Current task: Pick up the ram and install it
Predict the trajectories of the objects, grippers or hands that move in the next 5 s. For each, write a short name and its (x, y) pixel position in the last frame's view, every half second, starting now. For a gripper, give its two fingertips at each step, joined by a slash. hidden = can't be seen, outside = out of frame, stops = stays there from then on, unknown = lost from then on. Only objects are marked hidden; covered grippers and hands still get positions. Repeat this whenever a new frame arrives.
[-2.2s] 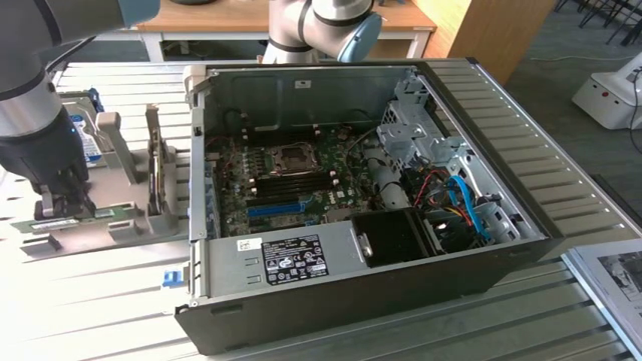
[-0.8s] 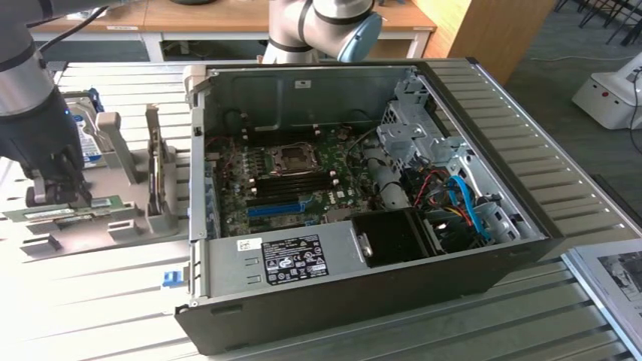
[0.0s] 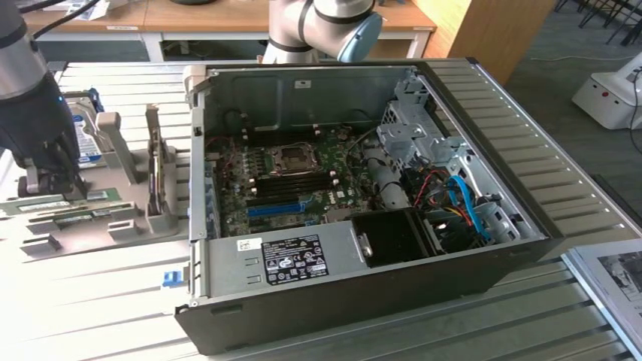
green RAM stick: (58, 202) (55, 198) (54, 197) (52, 194) (49, 191) (43, 183) (39, 175) (33, 166) (28, 159) (23, 151) (19, 144)
black robot gripper: (75, 199)/(75, 195) (72, 195)/(72, 191) (72, 194)/(72, 190) (71, 191)/(71, 187) (68, 188)/(68, 183) (62, 180)/(62, 175) (57, 172)/(57, 168) (51, 163)/(51, 159) (45, 156)/(45, 152) (40, 148)/(40, 144) (35, 141)/(35, 137)

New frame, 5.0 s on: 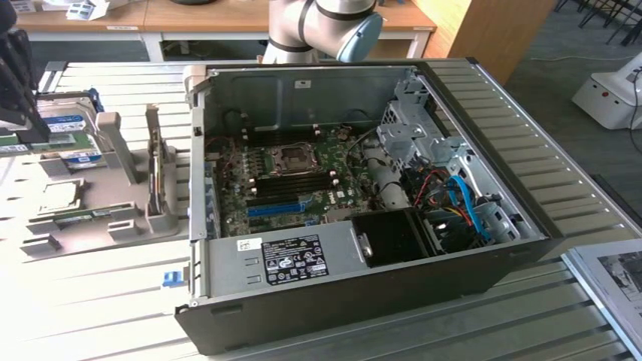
green RAM stick: (19, 144) (15, 138) (11, 133) (8, 130) (8, 130) (14, 130) (22, 129) (36, 128) (55, 127) (76, 126) (98, 125)
black robot gripper: (35, 141)/(35, 137) (30, 135)/(30, 131) (26, 130)/(26, 126) (23, 126)/(24, 122) (23, 126)/(24, 122) (31, 126)/(32, 122) (42, 125)/(43, 121) (59, 124)/(60, 120) (79, 123)/(80, 119) (100, 122)/(101, 118) (122, 121)/(123, 117)

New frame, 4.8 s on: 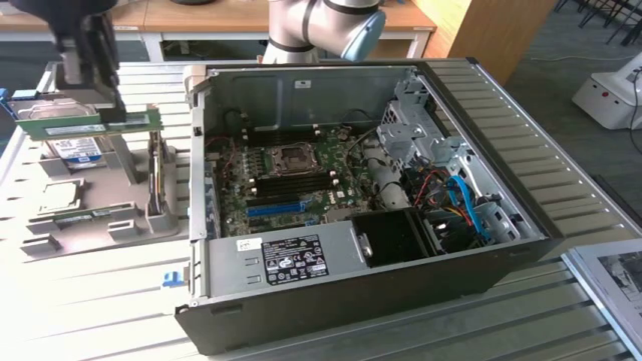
green RAM stick: (89, 125) (112, 124) (133, 123) (151, 121) (170, 120) (189, 119) (204, 119) (219, 118) (233, 117) (247, 117) (261, 116)
black robot gripper: (113, 121)/(114, 117) (136, 120)/(137, 116) (155, 119)/(156, 115) (174, 118)/(175, 114) (192, 117)/(192, 113) (210, 116)/(210, 112) (226, 115)/(226, 111) (241, 114)/(241, 110) (255, 113)/(255, 109) (269, 113)/(269, 109) (284, 112)/(284, 108)

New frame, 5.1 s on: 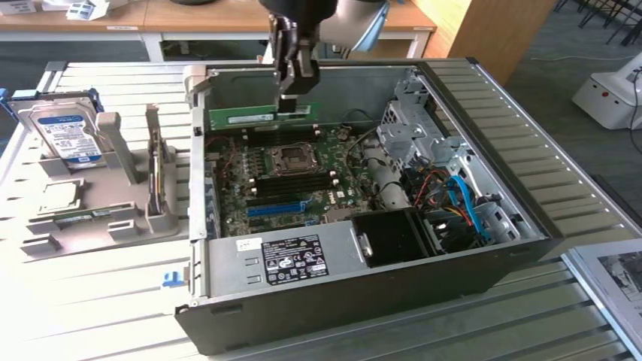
green RAM stick: (264, 116) (273, 116) (281, 115) (290, 114) (292, 118) (291, 122) (291, 126) stops
black robot gripper: (287, 112)/(287, 108) (296, 112)/(296, 108) (304, 111)/(304, 107) (313, 110)/(313, 106) (315, 114)/(315, 109) (314, 118)/(314, 114) (314, 122)/(314, 118) stops

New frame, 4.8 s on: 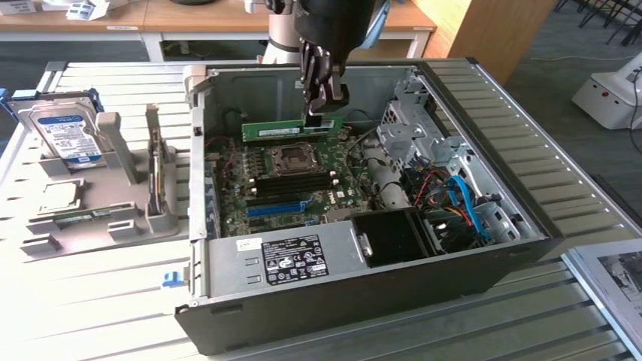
green RAM stick: (292, 129) (292, 129) (291, 126) (290, 123) (289, 121) (288, 118) (287, 115) (287, 115) (287, 118) (287, 122) (287, 126)
black robot gripper: (314, 125)/(314, 121) (313, 125)/(313, 121) (312, 122)/(312, 118) (311, 119)/(311, 115) (310, 117)/(310, 113) (308, 114)/(308, 110) (307, 111)/(307, 107) (307, 111)/(307, 107) (306, 114)/(306, 110) (306, 118)/(306, 114) (305, 122)/(305, 118)

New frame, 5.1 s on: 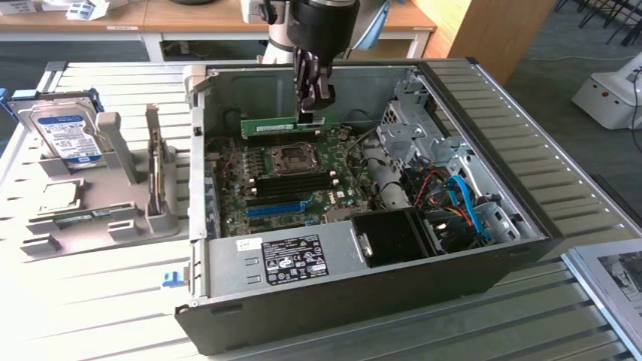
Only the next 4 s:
green RAM stick: (287, 126) (290, 126) (292, 126) (295, 126) (298, 125) stops
black robot gripper: (305, 122)/(305, 118) (308, 122)/(308, 118) (311, 122)/(311, 118) (315, 122)/(315, 118) (318, 121)/(318, 117) stops

